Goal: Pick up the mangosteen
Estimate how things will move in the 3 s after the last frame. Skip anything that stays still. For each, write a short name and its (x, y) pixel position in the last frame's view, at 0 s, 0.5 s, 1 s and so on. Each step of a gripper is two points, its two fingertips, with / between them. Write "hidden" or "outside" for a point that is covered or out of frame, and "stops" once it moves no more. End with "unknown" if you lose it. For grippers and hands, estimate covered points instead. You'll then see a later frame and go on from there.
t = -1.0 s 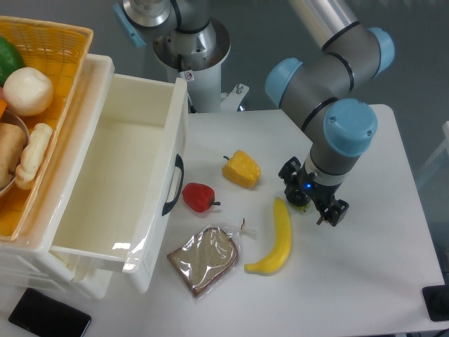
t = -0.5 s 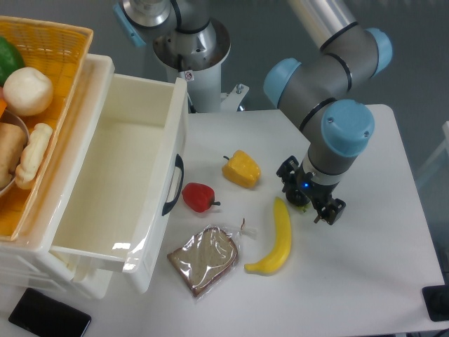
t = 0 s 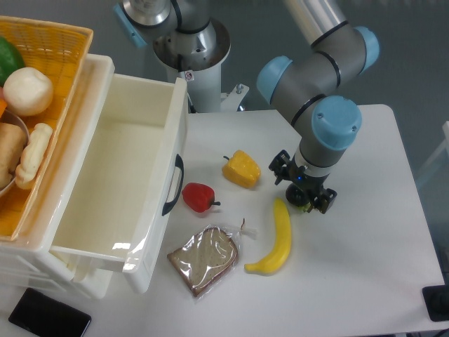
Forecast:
gripper: (308, 206)/(280, 181) (310, 198)/(278, 179) (325, 193)/(292, 176) (324, 199)/(292, 183) (318, 200)/(287, 183) (314, 198)/(291, 186) (311, 196)/(301, 190)

